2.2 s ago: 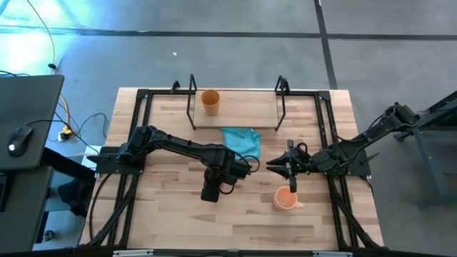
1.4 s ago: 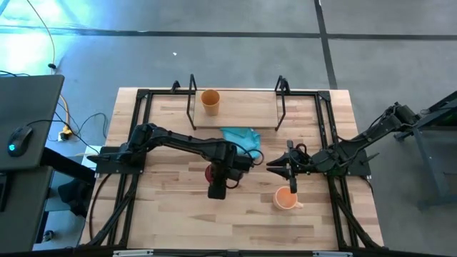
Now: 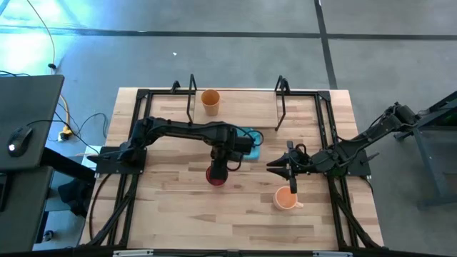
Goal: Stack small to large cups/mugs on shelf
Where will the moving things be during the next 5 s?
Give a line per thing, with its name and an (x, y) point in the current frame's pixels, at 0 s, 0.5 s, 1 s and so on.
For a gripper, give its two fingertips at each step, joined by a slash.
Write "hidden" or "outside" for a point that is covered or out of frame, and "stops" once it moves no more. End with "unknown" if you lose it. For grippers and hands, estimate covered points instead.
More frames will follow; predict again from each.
red translucent cup: (216, 175) (216, 175) (216, 175) (216, 175) (217, 172) (217, 169) (222, 155) (230, 130) (234, 113) (239, 99) (236, 99)
robot's left gripper: (220, 162)/(220, 166) (221, 163)/(220, 167) (222, 162)/(221, 167) (223, 163)/(222, 167) (222, 165)/(221, 168) (218, 165)/(218, 165) (228, 145)/(228, 145) (227, 119)/(227, 119) (233, 102)/(233, 102) (233, 90)/(233, 90) (231, 90)/(231, 90)
robot's right gripper: (267, 169)/(266, 166) (267, 169)/(266, 166) (267, 169)/(266, 166) (267, 169)/(266, 166) (267, 169)/(267, 167) (267, 169)/(267, 167) (267, 169)/(267, 166) (266, 165)/(266, 163) (264, 160)/(264, 158) (264, 157)/(264, 155) (263, 154)/(263, 152)

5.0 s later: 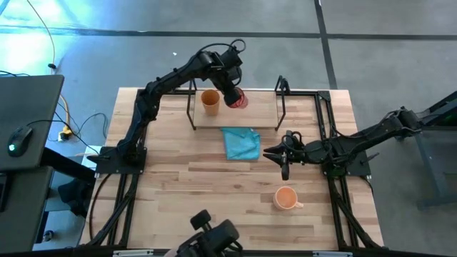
red translucent cup: (236, 99) (234, 101) (234, 105) (233, 109) (231, 110) (234, 109) (232, 129) (230, 153) (228, 163) (225, 168) (226, 168)
robot's left gripper: (231, 90)/(231, 90) (229, 92)/(229, 92) (228, 97)/(228, 97) (230, 100)/(230, 100) (229, 100)/(229, 100) (231, 97)/(231, 97) (227, 118)/(227, 118) (231, 141)/(231, 141) (223, 157)/(223, 157) stops
robot's right gripper: (263, 154)/(263, 152) (263, 154)/(263, 152) (263, 153)/(263, 151) (262, 150)/(262, 147) (262, 148)/(262, 146) (261, 148)/(262, 146) (261, 154)/(261, 152) (262, 160)/(262, 158) (265, 172)/(264, 169) (266, 175)/(266, 173) (266, 175)/(266, 173)

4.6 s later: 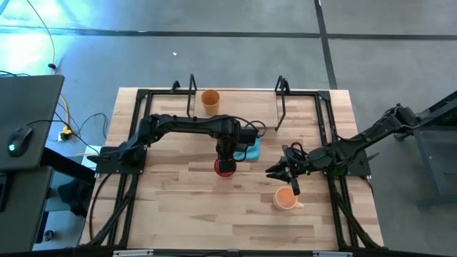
red translucent cup: (225, 168) (226, 168) (227, 168) (226, 166) (226, 166) (226, 167) (226, 166) (227, 156) (234, 126) (239, 107) (238, 102)
robot's left gripper: (225, 158)/(225, 158) (225, 157)/(226, 159) (227, 156)/(227, 159) (222, 154)/(223, 158) (220, 156)/(222, 160) (218, 161)/(220, 165) (221, 158)/(221, 158) (223, 148)/(223, 148) (229, 117)/(229, 117) (232, 97)/(232, 97) (231, 93)/(231, 93)
robot's right gripper: (266, 175)/(266, 173) (266, 175)/(266, 173) (266, 175)/(266, 173) (266, 176)/(266, 173) (266, 176)/(266, 173) (267, 178)/(267, 176) (267, 178)/(267, 176) (267, 177)/(267, 174) (266, 171)/(266, 169) (264, 164)/(264, 162) (263, 159)/(263, 157)

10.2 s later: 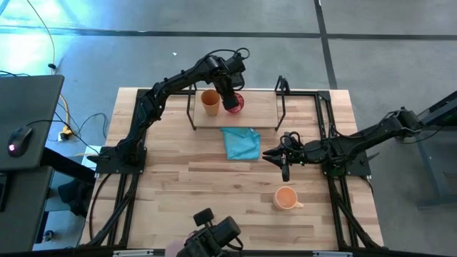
robot's left gripper: (230, 94)/(230, 96) (230, 93)/(231, 95) (230, 93)/(231, 96) (230, 89)/(232, 94) (231, 92)/(233, 97) (231, 90)/(233, 96) (231, 87)/(233, 93) (233, 90)/(235, 95) (241, 80)/(244, 86) (239, 90)/(241, 95) (240, 129)/(238, 136)
robot's right gripper: (262, 156)/(262, 154) (262, 156)/(262, 154) (262, 157)/(263, 154) (262, 157)/(263, 154) (262, 157)/(263, 154) (262, 157)/(263, 154) (262, 157)/(263, 154) (262, 157)/(263, 154) (262, 157)/(263, 155) (262, 165)/(262, 163) (280, 180)/(279, 178)

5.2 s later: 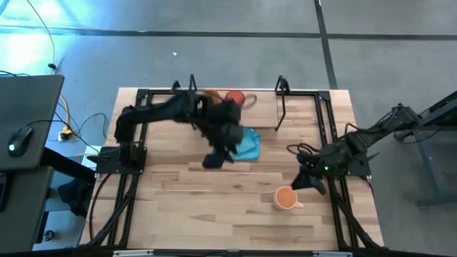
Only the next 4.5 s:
robot's left gripper: (236, 153)/(234, 160) (238, 172)/(235, 179) (238, 170)/(236, 177) (236, 169)/(234, 177) (236, 170)/(233, 177) stops
robot's right gripper: (293, 189)/(292, 187) (305, 204)/(305, 202) (305, 210)/(305, 208) (303, 211)/(304, 209) (302, 209)/(302, 207) (304, 212)/(305, 210) (304, 210)/(305, 208) (303, 212)/(307, 204) (298, 206)/(300, 198) (296, 206)/(298, 199)

